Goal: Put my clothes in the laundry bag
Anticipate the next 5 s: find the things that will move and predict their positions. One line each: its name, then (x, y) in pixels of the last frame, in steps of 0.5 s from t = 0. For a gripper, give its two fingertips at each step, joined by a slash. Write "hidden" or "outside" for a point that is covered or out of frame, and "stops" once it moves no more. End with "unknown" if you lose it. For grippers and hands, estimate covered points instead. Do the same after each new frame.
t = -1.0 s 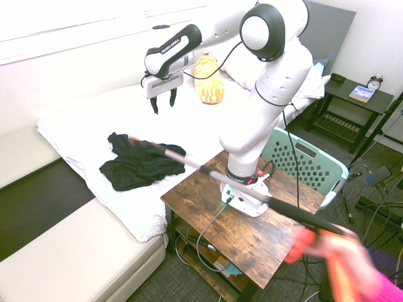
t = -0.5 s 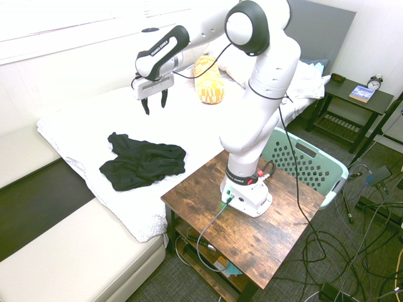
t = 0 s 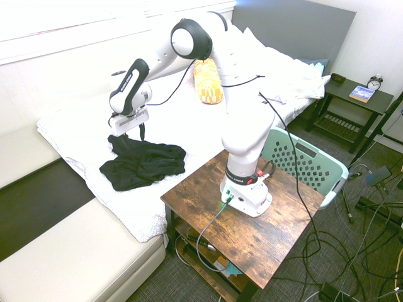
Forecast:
black garment: (142, 163) (142, 163) (142, 163) (142, 163) (142, 163) (143, 163) (146, 158) (167, 140) (214, 113) (271, 105) (300, 112)
robot gripper: (128, 146)/(142, 140) (134, 162)/(147, 154) (139, 172)/(151, 163) (142, 172)/(152, 163) (146, 172)/(154, 164) (148, 167)/(152, 163) (154, 149)/(157, 147) (175, 103)/(178, 101) (222, 57)/(225, 55) (285, 48)/(288, 46) (318, 55)/(322, 53)

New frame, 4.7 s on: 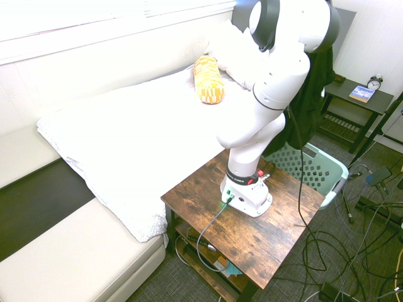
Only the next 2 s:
black garment: (301, 104) (300, 118) (299, 130) hidden hidden
robot gripper: (317, 48)/(321, 47) (319, 61)/(323, 59) (315, 70)/(321, 67) (264, 61)/(280, 56) (200, 69)/(214, 60)

